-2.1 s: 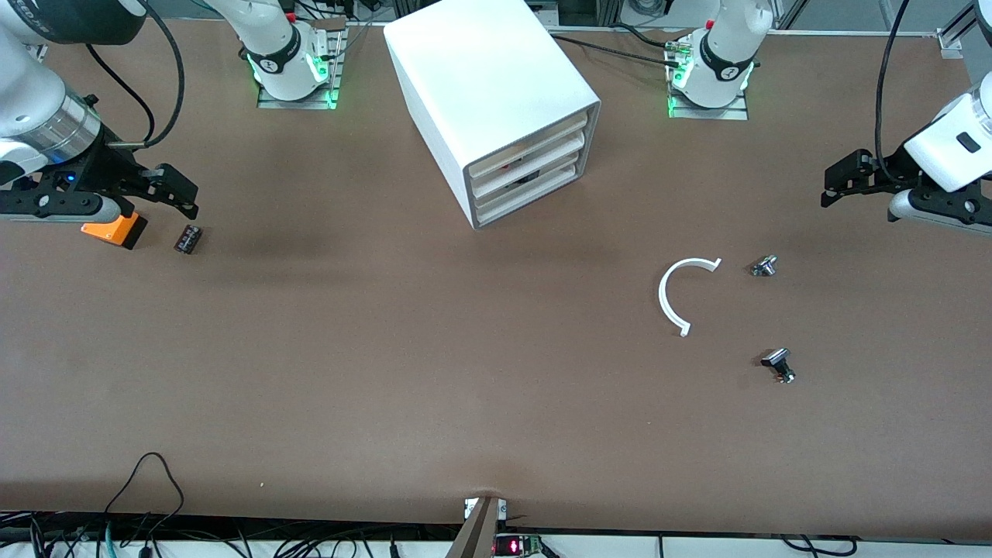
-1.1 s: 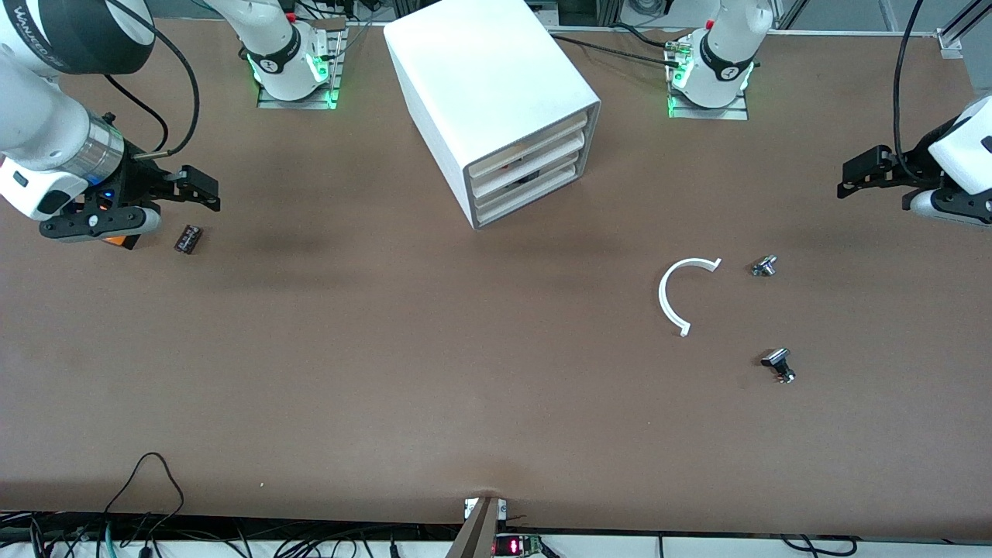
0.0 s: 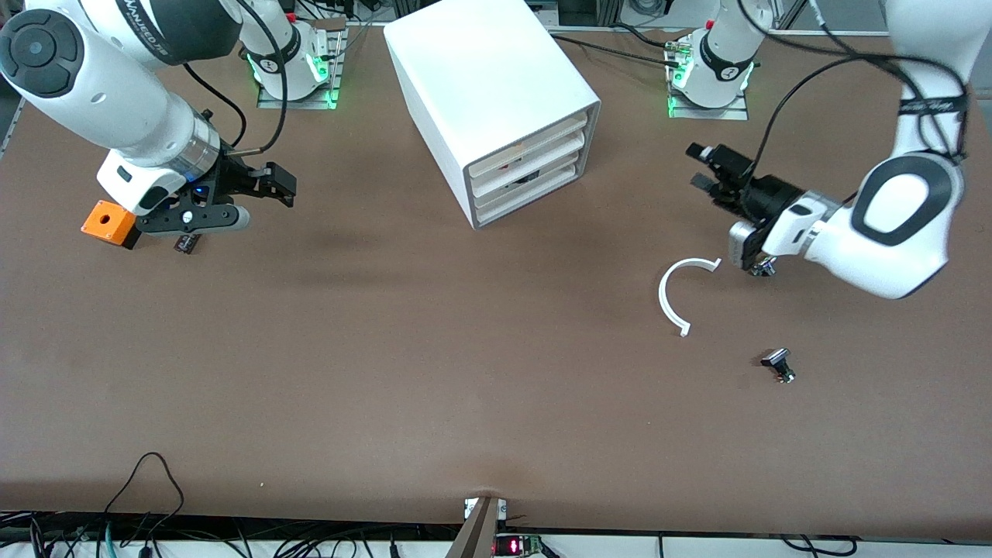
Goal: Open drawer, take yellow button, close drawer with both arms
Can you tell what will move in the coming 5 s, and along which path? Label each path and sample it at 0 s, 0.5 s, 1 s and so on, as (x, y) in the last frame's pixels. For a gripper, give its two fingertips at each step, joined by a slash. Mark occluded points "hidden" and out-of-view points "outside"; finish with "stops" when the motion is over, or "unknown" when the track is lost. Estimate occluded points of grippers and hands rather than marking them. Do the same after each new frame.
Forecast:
white drawer: (502, 99) (502, 99) (502, 99) (502, 99) (502, 100) (506, 106) (523, 133) (537, 154) (550, 174) stops
yellow button with black body: hidden hidden hidden hidden hidden (529, 140) (548, 159) (565, 181) (580, 202) stops
robot's left gripper: (688, 148)/(692, 176) (619, 144)/(619, 172) (581, 135)/(582, 148) (566, 130)/(568, 145) (556, 127)/(558, 139) (560, 136)/(561, 141) (580, 164)/(581, 169) (607, 191)/(607, 196) (626, 178)/(625, 206) (651, 154)/(655, 186) (682, 139)/(703, 162)
robot's right gripper: (233, 206)/(288, 202) (260, 207)/(316, 205) (301, 207)/(356, 209) (328, 201)/(383, 204) (361, 195)/(415, 200) (394, 200)/(446, 215) (432, 216)/(478, 242) (483, 205)/(523, 234) (520, 199)/(558, 228) (557, 183)/(592, 210) (566, 182)/(600, 207)

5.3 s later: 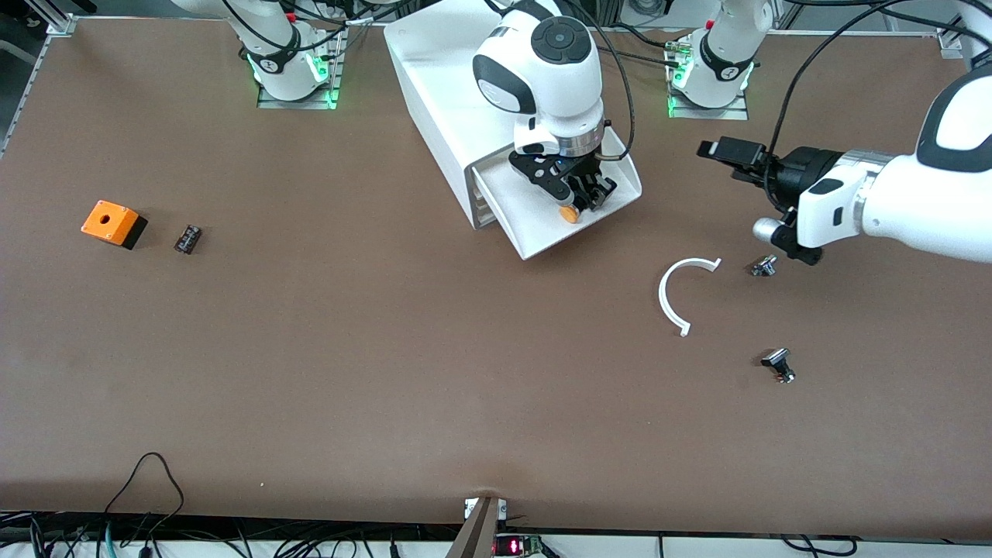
white drawer: (550, 174) (550, 174) (550, 174) (550, 174) (550, 174) (550, 174) (547, 169) (532, 147) (519, 127) (509, 111) (504, 102)
yellow button with black body: (580, 203) (549, 222) (518, 241) (425, 264) (330, 299) (268, 313) (249, 302) stops
robot's left gripper: (701, 149)/(732, 170) (732, 169)/(783, 189) (757, 201)/(812, 210) (721, 225)/(776, 221) (642, 264)/(687, 255) (601, 255)/(641, 240) (572, 241)/(611, 225) (547, 217)/(587, 204) (536, 201)/(576, 190) (526, 186)/(566, 174) (518, 170)/(558, 158)
robot's right gripper: (575, 189)/(595, 204) (567, 196)/(582, 208) (520, 225)/(536, 238) (421, 236)/(443, 243) (308, 289)/(331, 289) (250, 303)/(271, 302) (229, 293)/(248, 293) (239, 292)/(255, 292) (227, 299)/(261, 299) (194, 303)/(238, 295) (139, 257)/(190, 246)

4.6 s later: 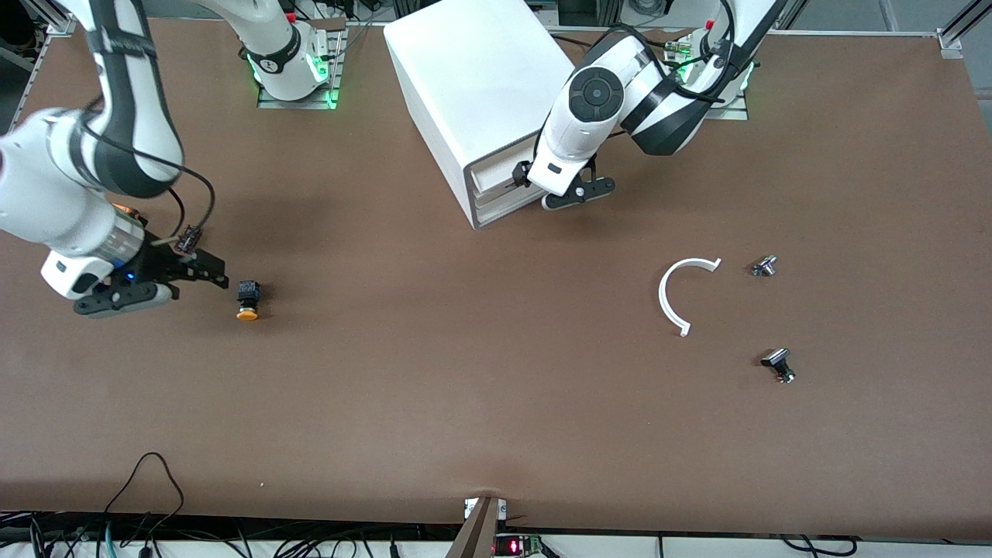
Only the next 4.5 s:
robot's left gripper: (526, 182)/(567, 170) (517, 168)/(557, 156) (516, 166)/(556, 155) (517, 167)/(556, 155) (518, 168)/(558, 156) (597, 195)/(646, 185) (698, 206)/(758, 209) (768, 192)/(833, 202) (824, 214)/(887, 229) (825, 211)/(888, 225)
robot's right gripper: (179, 294)/(225, 284) (134, 238)/(186, 230) (129, 211)/(189, 208) (110, 205)/(171, 204) (91, 201)/(152, 202) (101, 200)/(161, 202) (98, 198)/(159, 200) (92, 196)/(154, 199) (92, 196)/(154, 199) (84, 195)/(147, 198)

